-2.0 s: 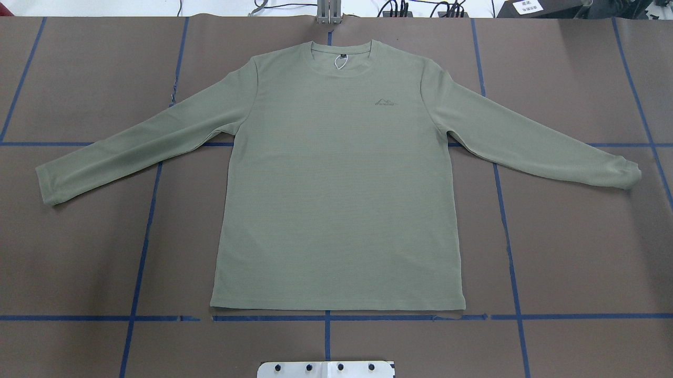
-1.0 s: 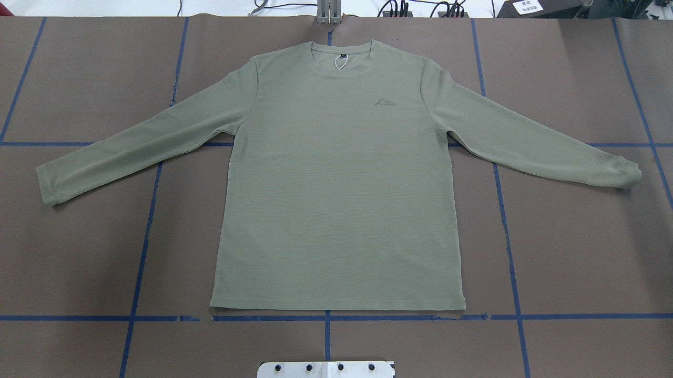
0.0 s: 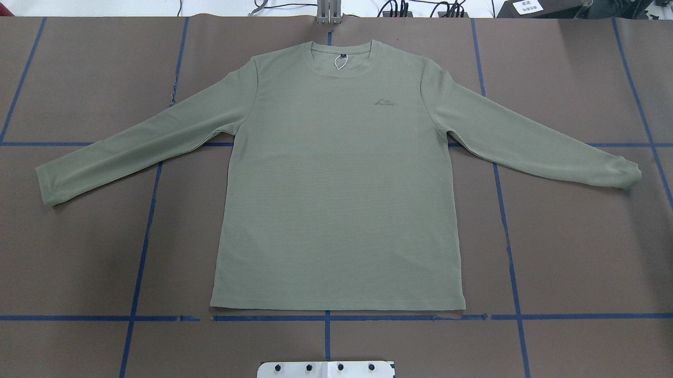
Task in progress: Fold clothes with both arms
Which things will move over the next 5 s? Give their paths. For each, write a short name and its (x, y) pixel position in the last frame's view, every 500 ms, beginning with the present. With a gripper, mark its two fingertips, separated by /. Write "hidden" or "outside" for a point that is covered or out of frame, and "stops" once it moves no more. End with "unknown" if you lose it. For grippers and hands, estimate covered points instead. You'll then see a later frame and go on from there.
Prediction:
robot's right gripper: outside outside (650, 173)/outside (630, 168)/(662, 165) (623, 173)/(654, 171) (618, 177)/(650, 175) (616, 179)/(647, 177) (619, 180)/(637, 179) (626, 180)/(627, 180) (614, 168)/(615, 168) (564, 120)/(565, 120)

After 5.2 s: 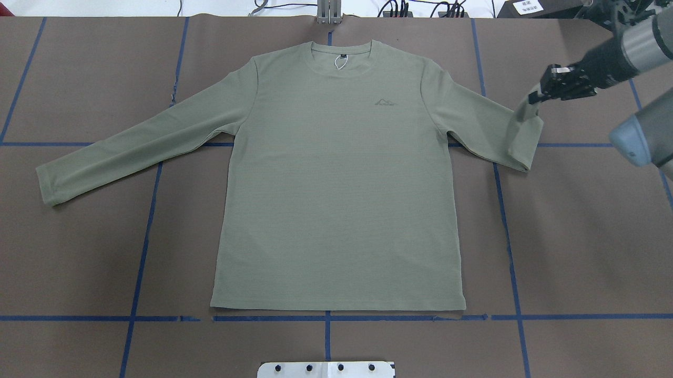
green long-sleeve shirt: (332, 175) (326, 176) (320, 176) stops
robot's left gripper: outside outside outside outside outside outside outside outside outside outside outside/(13, 121)
robot's right gripper: (530, 101)/(531, 102) (427, 74)/(428, 74) (317, 86)/(318, 86) (290, 113)/(291, 113) (271, 108)/(272, 108) (252, 101)/(253, 100) (250, 113)/(253, 113) (217, 122)/(250, 115) (226, 114)/(265, 107) (277, 87)/(317, 84) (363, 85)/(405, 84)

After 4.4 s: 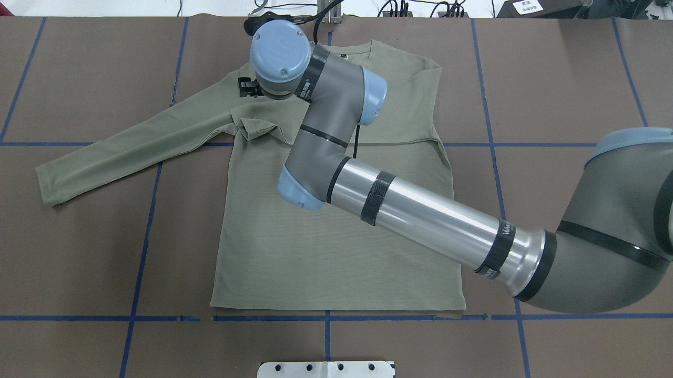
robot's left gripper: outside outside/(6, 116) (1, 156)/(41, 146) (7, 177)/(47, 165) (9, 183)/(49, 172) (20, 192)/(59, 180) (23, 193)/(59, 181) (26, 192)/(59, 181) (27, 192)/(59, 182) stops
robot's right gripper: (260, 92)/(300, 88) (338, 83)/(379, 82) (431, 89)/(475, 84) (479, 89)/(524, 87) (487, 94)/(533, 92) stops

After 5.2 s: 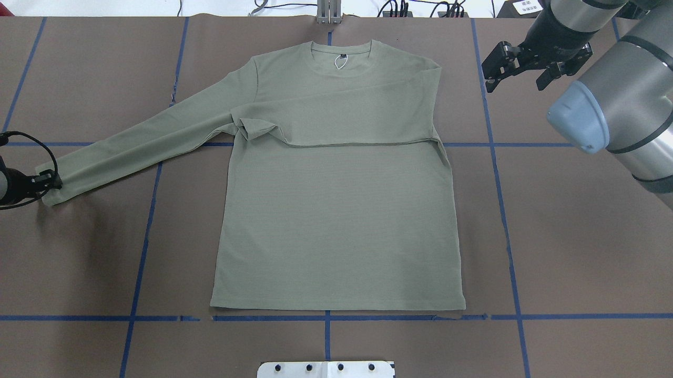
green long-sleeve shirt: (319, 177) (319, 177) (320, 177) (325, 177) (331, 178) (337, 179) stops
robot's left gripper: (33, 194)/(58, 185) (45, 190)/(51, 188) (52, 185)/(52, 185) (83, 162)/(84, 161) (160, 115)/(161, 114) (261, 66)/(262, 65) (366, 45)/(366, 45) (394, 87)/(395, 87) (422, 136)/(423, 135) (435, 150)/(459, 137) (402, 158)/(441, 142)
robot's right gripper: (489, 90)/(535, 87) (490, 89)/(536, 87) (493, 89)/(539, 87) (510, 104)/(557, 101) (562, 126)/(608, 120) (623, 145)/(667, 137) (637, 150)/outside (638, 149)/outside (636, 148)/outside (631, 145)/outside (624, 143)/(667, 137)

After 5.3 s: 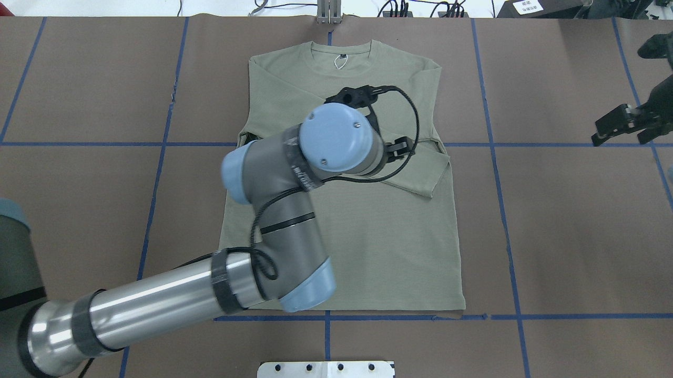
robot's left gripper: (356, 166)/(398, 155) (269, 181)/(313, 180) (202, 204)/(245, 207) (182, 210)/(226, 214) stops
robot's right gripper: (595, 143)/(638, 141) (529, 177)/(570, 180) (473, 236)/(514, 242) (447, 288)/(488, 292) (443, 297)/(484, 300) (437, 297)/(477, 299) (439, 297)/(472, 299) (440, 297)/(472, 299) (441, 298)/(473, 300) (444, 299)/(471, 300) (455, 300)/(456, 300)

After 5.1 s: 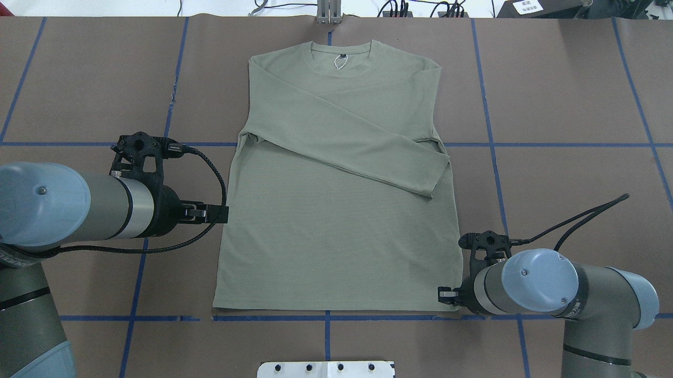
robot's left gripper: (178, 210)/(223, 214) (176, 220)/(220, 219) (183, 267)/(226, 261) (207, 309)/(248, 302) (205, 304)/(244, 297) (202, 302)/(240, 296) (208, 302)/(235, 298) (210, 303)/(233, 299) (214, 304)/(231, 301) (219, 303)/(228, 301) (222, 300)/(224, 300)
robot's right gripper: (454, 300)/(456, 300) (449, 298)/(450, 298) (448, 293)/(450, 293) (447, 289)/(449, 289) (448, 288)/(450, 288) (448, 288)/(450, 288) (449, 288)/(451, 288) (450, 286)/(452, 287) (451, 284)/(453, 284) (451, 283)/(453, 283) (457, 282)/(459, 283)

